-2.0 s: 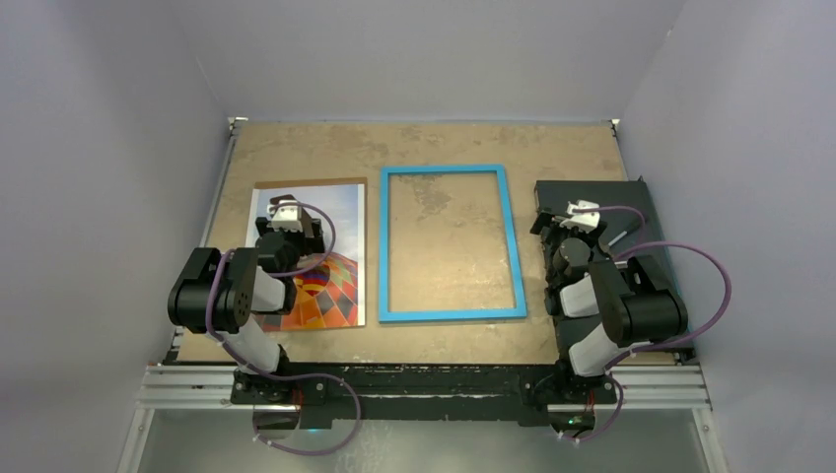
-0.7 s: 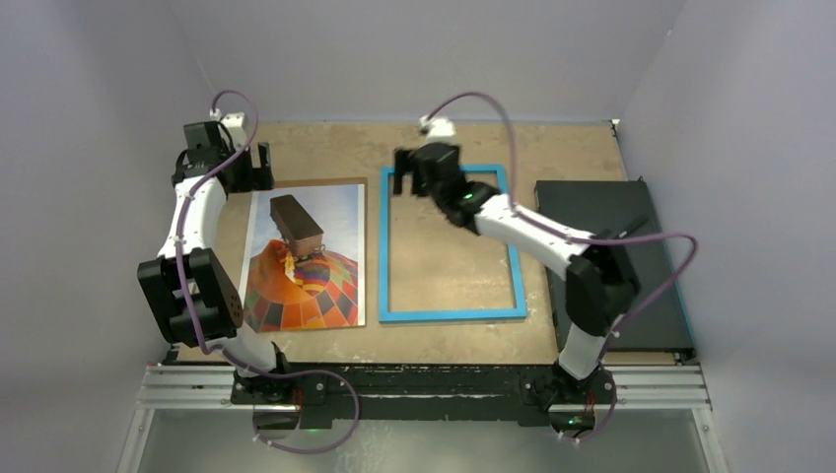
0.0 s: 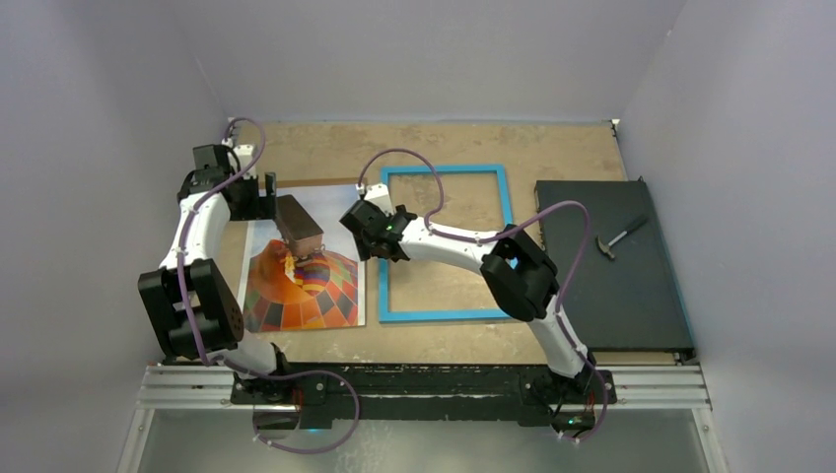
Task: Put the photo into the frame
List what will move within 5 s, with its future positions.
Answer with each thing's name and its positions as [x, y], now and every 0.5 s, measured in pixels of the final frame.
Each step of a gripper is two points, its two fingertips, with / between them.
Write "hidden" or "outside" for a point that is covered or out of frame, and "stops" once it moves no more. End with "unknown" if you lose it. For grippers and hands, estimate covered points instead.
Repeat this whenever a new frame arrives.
blue and wood picture frame: [448, 242] [448, 242] [439, 235] [412, 221] [384, 206] [384, 208] [385, 207] [388, 206] [391, 206] [398, 206] [410, 206]
robot's left gripper: [243, 216]/[277, 214] [243, 223]/[277, 223] [250, 226]/[282, 225] [260, 227]/[291, 224] [268, 216]/[297, 210] [296, 190]/[324, 187] [319, 165]/[348, 163] [338, 156]/[367, 156] [342, 157]/[372, 158] [356, 161]/[386, 163] [355, 154]/[385, 156]
robot's right gripper: [373, 246]/[403, 238] [373, 254]/[396, 248] [381, 251]/[385, 251] [349, 227]/[354, 226] [348, 187]/[353, 189] [345, 185]/[348, 188] [356, 179]/[360, 186] [359, 157]/[376, 170] [372, 162]/[395, 166] [390, 155]/[410, 155] [403, 162]/[423, 161]

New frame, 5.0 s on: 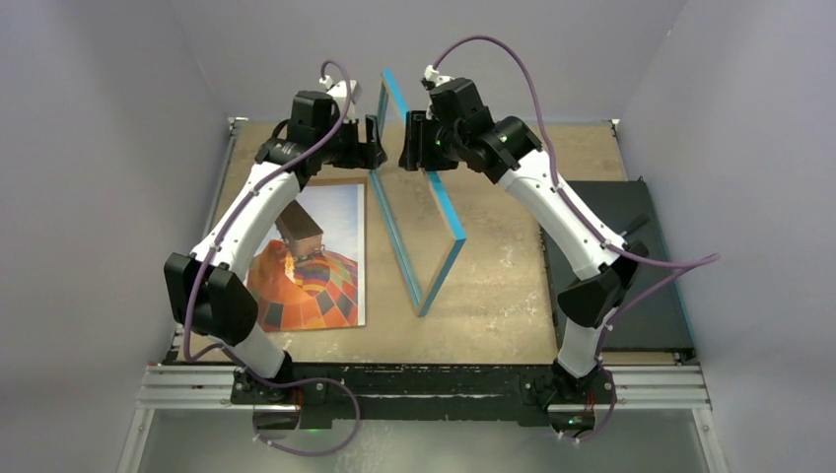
blue and wood picture frame: [409, 205] [423, 215] [428, 228] [431, 242] [434, 253] [438, 251] [440, 250] [439, 250] [440, 250] [447, 250] [448, 250]
robot's left gripper: [355, 154]/[386, 156] [343, 171]/[374, 176] [342, 217]/[367, 225] [355, 239]/[366, 243] [361, 239]/[369, 242] [369, 239]/[375, 241] [360, 216]/[373, 220] [213, 189]/[253, 192] [216, 236]/[243, 239] [221, 249]/[248, 252] [242, 253]/[249, 254]
robot's right gripper: [402, 161]/[422, 161] [450, 185]/[459, 185] [474, 223]/[482, 223] [493, 234]/[504, 235] [489, 245]/[506, 246] [498, 247]/[513, 249] [494, 232]/[522, 238] [345, 226]/[376, 221] [331, 255]/[360, 248] [343, 250]/[372, 246] [341, 246]/[369, 245]

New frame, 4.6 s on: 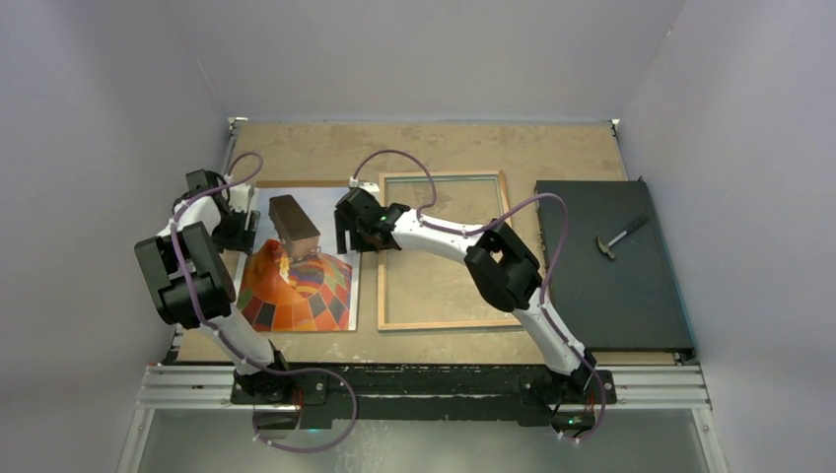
robot's left gripper: [224, 251]/[250, 254] [242, 253]/[250, 254] [247, 253]/[253, 253] [253, 254]/[257, 254] [232, 253]/[243, 254] [228, 265]/[238, 266] [236, 264]/[245, 265] stops
robot's right gripper: [344, 247]/[373, 244] [339, 247]/[368, 246] [337, 245]/[363, 248] [339, 247]/[365, 251] [341, 247]/[367, 250] [344, 247]/[371, 250] [345, 249]/[371, 253] [345, 252]/[371, 257] [347, 254]/[372, 259] [343, 257]/[368, 262] [344, 252]/[372, 255]

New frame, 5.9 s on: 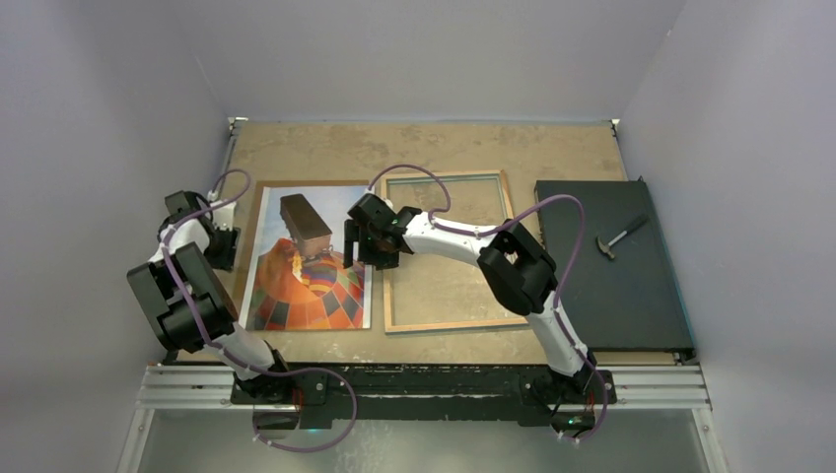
robot's left gripper: [212, 267]/[230, 269] [207, 267]/[225, 268] [218, 265]/[234, 267] [226, 265]/[241, 267] stops
robot's right gripper: [347, 266]/[377, 267] [346, 266]/[376, 268] [343, 269]/[372, 272] [343, 268]/[371, 273] [335, 259]/[363, 264] [329, 266]/[356, 273] [348, 280]/[379, 283] [350, 312]/[381, 310] [343, 327]/[374, 328] [337, 323]/[367, 327] [338, 318]/[366, 322]

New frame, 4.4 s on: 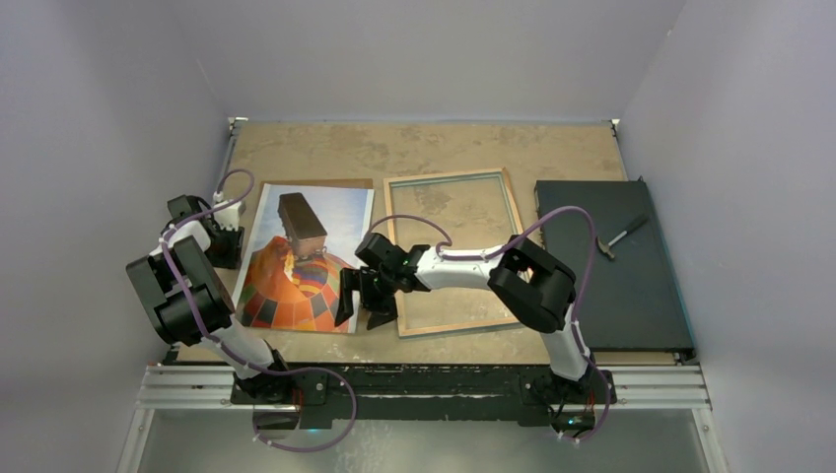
robot's right gripper: [338, 324]/[367, 327] [338, 319]/[366, 323] [334, 312]/[362, 316] [342, 301]/[364, 308] [334, 294]/[350, 304] [327, 285]/[343, 296] [338, 273]/[344, 278] [347, 278]/[352, 281] [348, 279]/[351, 281] [354, 286]/[354, 286] [356, 282]/[356, 282]

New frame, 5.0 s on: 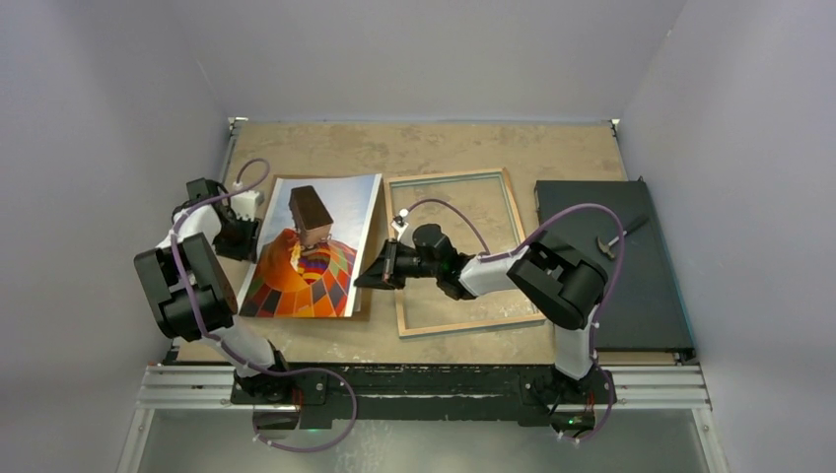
robot's left gripper: [243, 258]/[256, 260] [249, 268]/[265, 270] [249, 263]/[262, 266] [247, 259]/[259, 261] [243, 257]/[256, 260] [234, 258]/[248, 259] [225, 270]/[239, 272] [229, 269]/[240, 271] [241, 265]/[250, 267] stops
robot's right gripper: [356, 282]/[356, 282] [357, 267]/[357, 267] [361, 276]/[362, 276] [364, 276]/[364, 276] [382, 254]/[382, 254] [359, 287]/[378, 289] [358, 295]/[388, 296] [349, 290]/[379, 293] stops

